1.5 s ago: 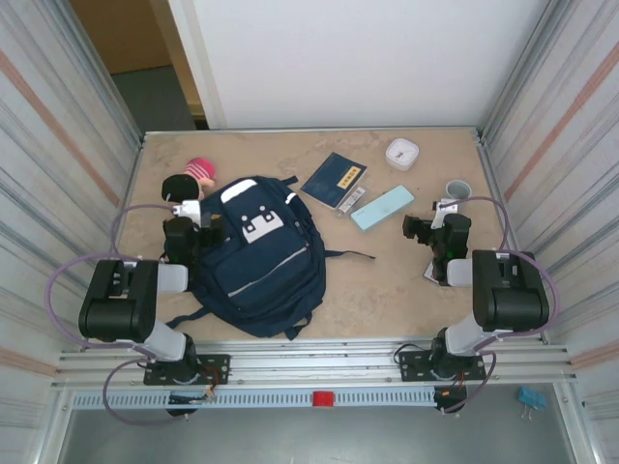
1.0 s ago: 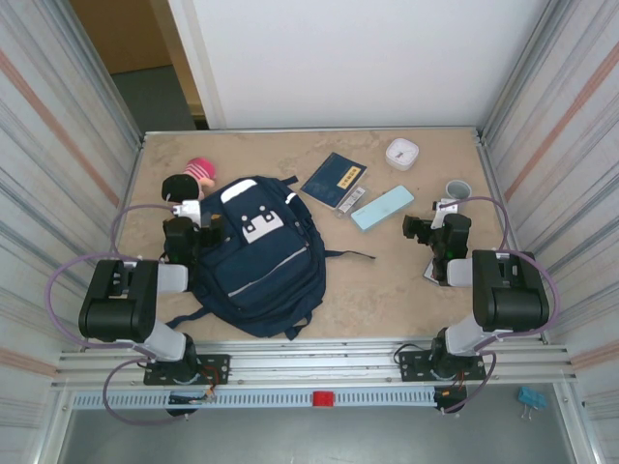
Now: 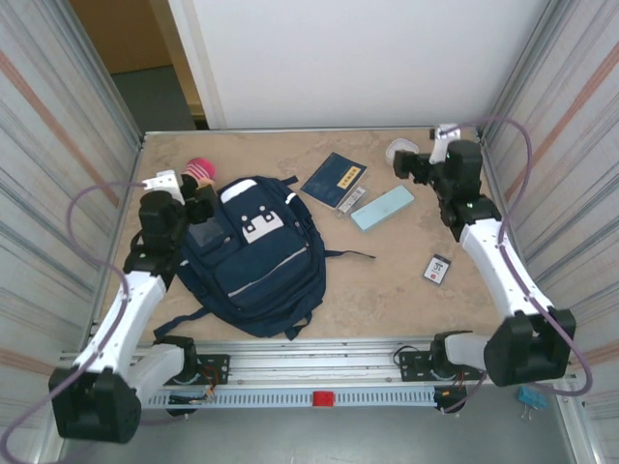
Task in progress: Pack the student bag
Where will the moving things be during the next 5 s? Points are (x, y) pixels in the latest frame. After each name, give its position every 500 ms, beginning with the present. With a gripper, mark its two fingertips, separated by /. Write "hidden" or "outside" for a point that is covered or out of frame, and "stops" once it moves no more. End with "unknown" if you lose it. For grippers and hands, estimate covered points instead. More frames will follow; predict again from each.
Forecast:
navy blue backpack: (255, 256) (257, 255) (258, 254) (259, 253) (262, 250) (265, 247) (267, 245) (267, 245) (263, 241) (261, 248) (254, 254)
robot's left gripper: (175, 190)/(206, 184) (214, 280)/(230, 267) (218, 280)/(233, 268) (231, 270)/(246, 261) (232, 253)/(249, 245) (229, 236)/(246, 238) (292, 251)/(302, 272) (308, 245)/(320, 269) (311, 250)/(312, 252) (289, 236)/(289, 236) (265, 235)/(266, 235)
robot's right gripper: (404, 153)/(441, 153) (333, 241)/(362, 241) (296, 267)/(318, 267) (305, 274)/(321, 276) (300, 270)/(318, 273) (314, 254)/(337, 255) (341, 250)/(362, 252) (356, 251)/(376, 254) (357, 255)/(377, 258) (346, 262)/(363, 262) (331, 259)/(343, 250)

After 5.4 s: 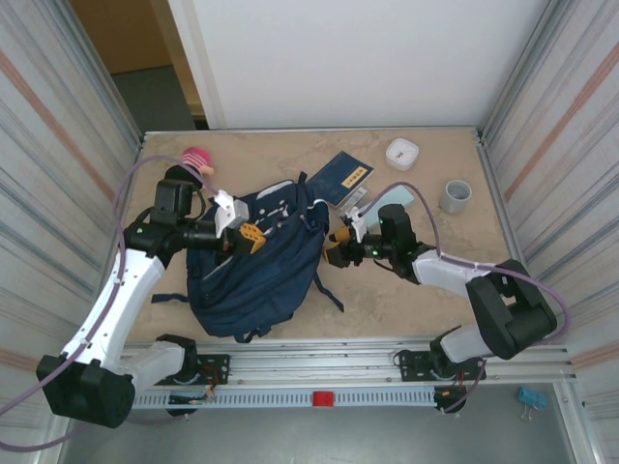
navy blue backpack: (254, 259) (254, 259) (254, 259) (254, 259) (254, 259) (254, 259) (255, 253) (260, 245) stops
robot's left gripper: (265, 236)/(265, 237) (263, 235)/(263, 236) (261, 234)/(261, 235) (260, 233)/(260, 234) (260, 233)/(260, 234) (259, 231)/(259, 232) (262, 228)/(262, 229) (276, 219)/(277, 220) (289, 214)/(289, 214) (280, 220)/(281, 220) (280, 224)/(280, 225)
robot's right gripper: (322, 250)/(331, 238) (320, 248)/(322, 244) (321, 252)/(324, 242) (319, 249)/(321, 240) (322, 245)/(322, 242) (322, 247)/(322, 246) (322, 254)/(323, 253) (311, 273)/(311, 273) (287, 284)/(294, 282) (304, 254)/(317, 262) (293, 247)/(294, 249)

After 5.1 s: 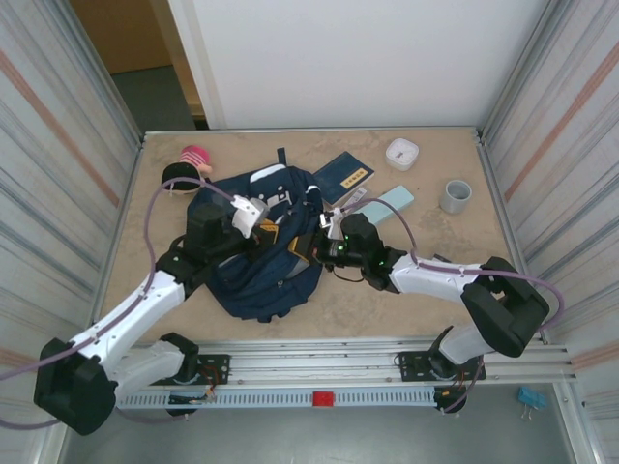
navy blue backpack: (257, 242) (257, 242) (257, 242) (257, 243) (257, 244) (258, 243) (261, 242) (264, 240) (271, 234) (283, 231) (290, 237)
robot's left gripper: (274, 221)/(278, 225) (255, 250)/(267, 254) (268, 278)/(280, 277) (276, 291)/(289, 291) (279, 286)/(288, 285) (276, 283)/(277, 283) (268, 284)/(269, 284) (276, 284)/(276, 284) (272, 278)/(272, 278) (277, 279)/(277, 279) (256, 272)/(256, 272)
robot's right gripper: (291, 245)/(292, 246) (287, 241)/(288, 242) (290, 242)/(291, 243) (291, 243)/(292, 243) (287, 243)/(288, 243) (288, 245)/(289, 246) (300, 240)/(301, 240) (283, 242)/(292, 248) (300, 240)/(301, 241) (299, 239)/(308, 245) (311, 228)/(312, 228)

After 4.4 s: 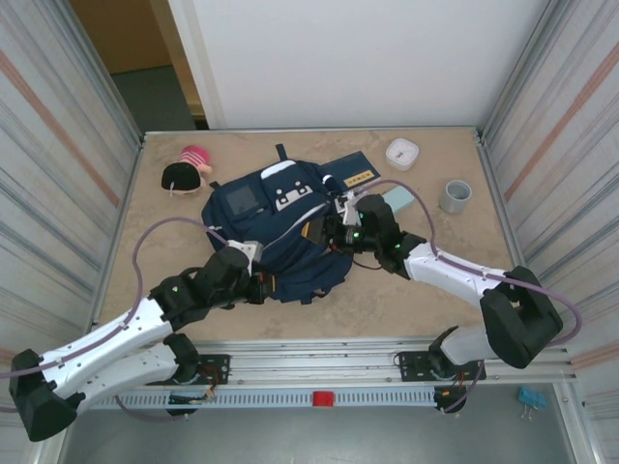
navy blue backpack: (281, 230) (289, 236) (296, 242) (293, 247) (256, 249) (233, 244) (229, 243) (229, 243) (239, 252) stops
robot's left gripper: (274, 279)/(274, 279) (264, 275)/(264, 275) (233, 257)/(233, 257) (204, 241)/(223, 235) (176, 221)/(200, 213) (190, 228)/(211, 220) (208, 252)/(227, 242) (195, 248)/(213, 237) (207, 261)/(224, 250) (221, 234)/(244, 227) (226, 227)/(250, 222)
robot's right gripper: (304, 232)/(313, 237) (308, 236)/(309, 236) (322, 205)/(322, 206) (302, 212)/(302, 212) (247, 227)/(248, 227) (230, 240)/(239, 243) (281, 254)/(302, 255) (278, 237)/(294, 236) (285, 273)/(299, 272) (316, 234)/(337, 235) (326, 198)/(347, 198)

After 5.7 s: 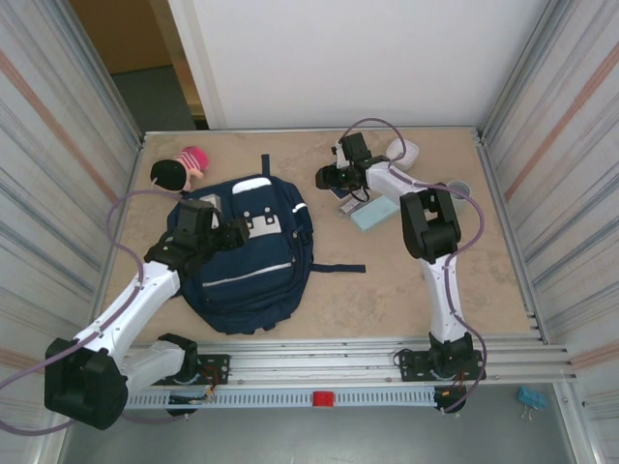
dark blue book with yellow label: (352, 173) (347, 186) (343, 205) (340, 224) (339, 227) (339, 226) (342, 233) stops
light blue pencil case: (382, 208) (384, 210) (390, 215) (394, 218) stops
small clear labelled case: (355, 201) (358, 208) (365, 219) hidden hidden hidden (373, 229) stops
robot's left gripper: (220, 229)/(243, 224) (219, 229)/(242, 224) (220, 232)/(243, 227) (234, 237)/(255, 234) (277, 235)/(297, 234) (310, 231)/(329, 231) (298, 232)/(318, 233) (320, 224)/(335, 223) (319, 242)/(334, 240) (323, 244)/(336, 241) (324, 242)/(336, 237)
robot's right gripper: (321, 181)/(339, 181) (320, 190)/(337, 191) (327, 220)/(343, 220) (331, 262)/(348, 261) (337, 250)/(355, 252) (334, 243)/(349, 246) (348, 256)/(364, 259) (358, 253)/(374, 257) (360, 261)/(367, 263) stops

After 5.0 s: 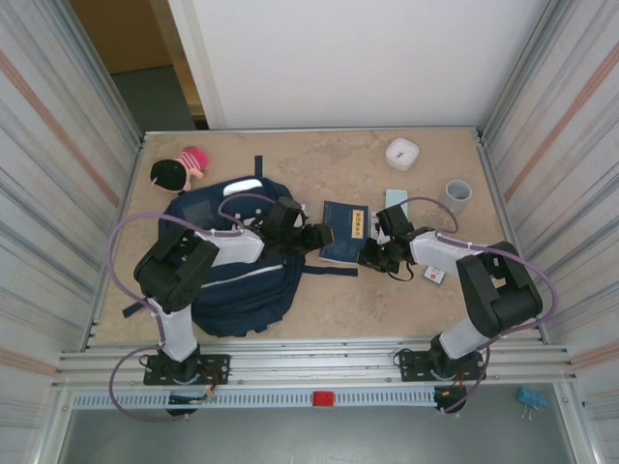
dark blue book with yellow label: (344, 232) (345, 219) (345, 206) (348, 197) (360, 202) (351, 223) (327, 262) (315, 277) (317, 261) (330, 244) (351, 226)
robot's left gripper: (324, 242)/(336, 237) (334, 252)/(343, 248) (330, 236)/(333, 235) (334, 229)/(335, 231) (341, 235)/(341, 237) (308, 230)/(323, 249) (280, 245)/(291, 282) (296, 272)/(297, 280) (284, 262)/(285, 266) (295, 258)/(296, 261) (269, 237)/(281, 262)
robot's right gripper: (362, 263)/(367, 265) (358, 262)/(362, 263) (359, 236)/(374, 240) (370, 226)/(390, 223) (364, 230)/(368, 225) (372, 240)/(373, 239) (357, 281)/(358, 278) (343, 283)/(343, 280) (356, 259)/(367, 237) (340, 265)/(340, 253) (371, 228)/(373, 226)

